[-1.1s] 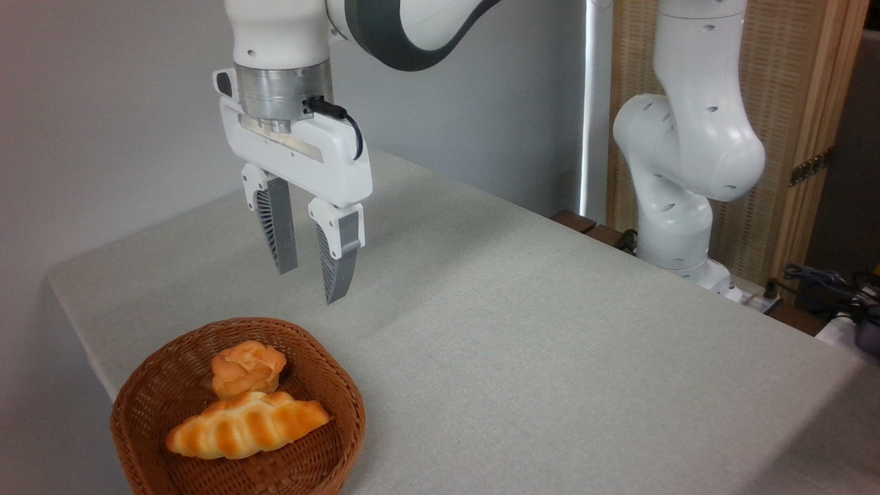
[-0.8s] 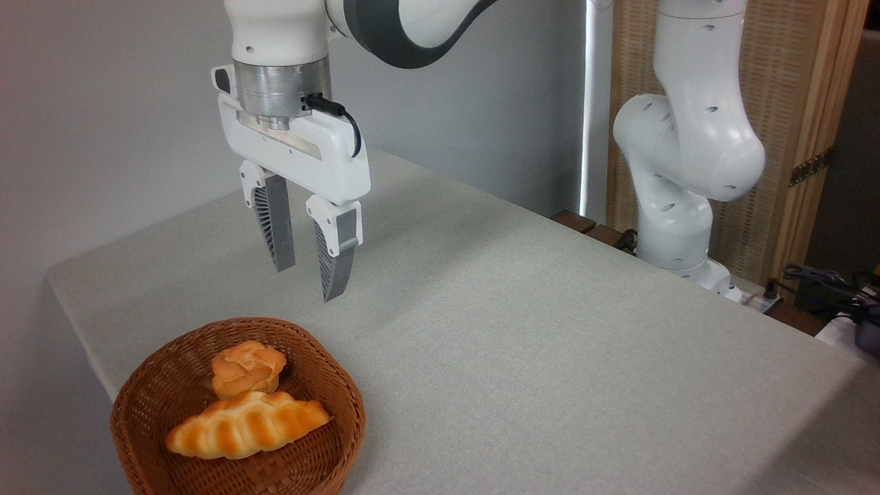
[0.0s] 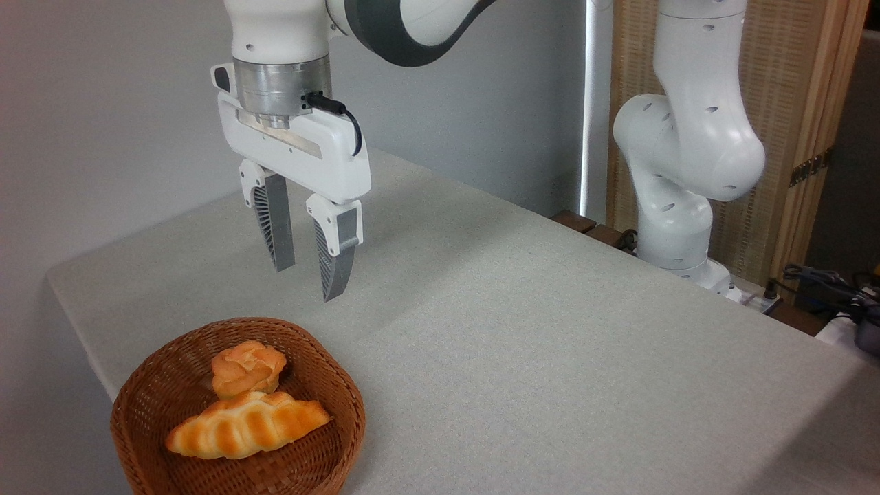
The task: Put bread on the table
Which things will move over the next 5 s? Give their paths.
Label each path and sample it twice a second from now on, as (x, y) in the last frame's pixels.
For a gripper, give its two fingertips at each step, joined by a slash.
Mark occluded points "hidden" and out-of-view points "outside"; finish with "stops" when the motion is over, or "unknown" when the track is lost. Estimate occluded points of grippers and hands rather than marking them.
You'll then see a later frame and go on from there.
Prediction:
long golden croissant: (247, 426) (247, 426) (247, 426) (247, 426) (247, 426) (247, 426) (247, 426) (247, 426) (246, 425) (245, 424) (234, 413)
robot gripper: (285, 268)/(333, 298) (285, 268)/(333, 298) (285, 268)/(333, 298) (285, 268)/(333, 298) (267, 285)/(313, 318) (250, 302)/(293, 337) (222, 358)/(264, 398) (217, 411)/(256, 454) (220, 416)/(256, 455) (222, 419)/(248, 446) (214, 408)/(233, 430)

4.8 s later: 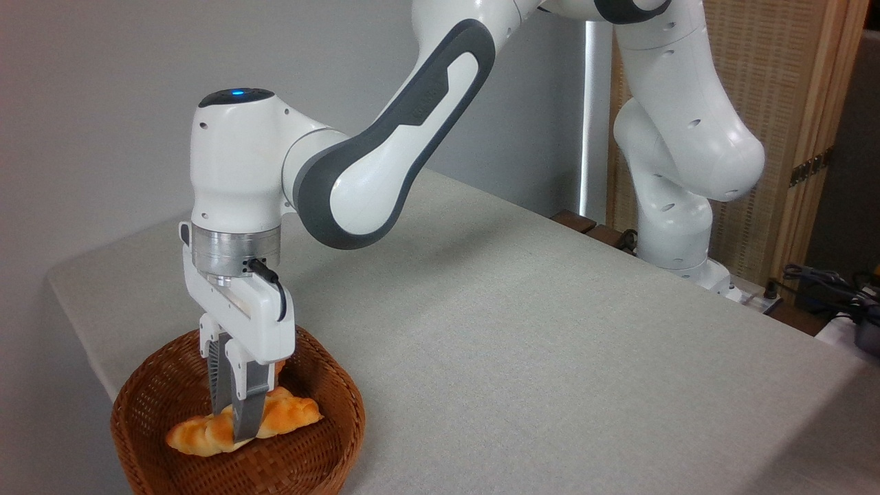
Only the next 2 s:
long golden croissant: (243, 422) (220, 400) (278, 319) (342, 295) (391, 312)
robot gripper: (224, 419)/(243, 440) (199, 392)/(219, 414) (259, 312)/(282, 333) (323, 290)/(346, 308) (343, 277)/(375, 301)

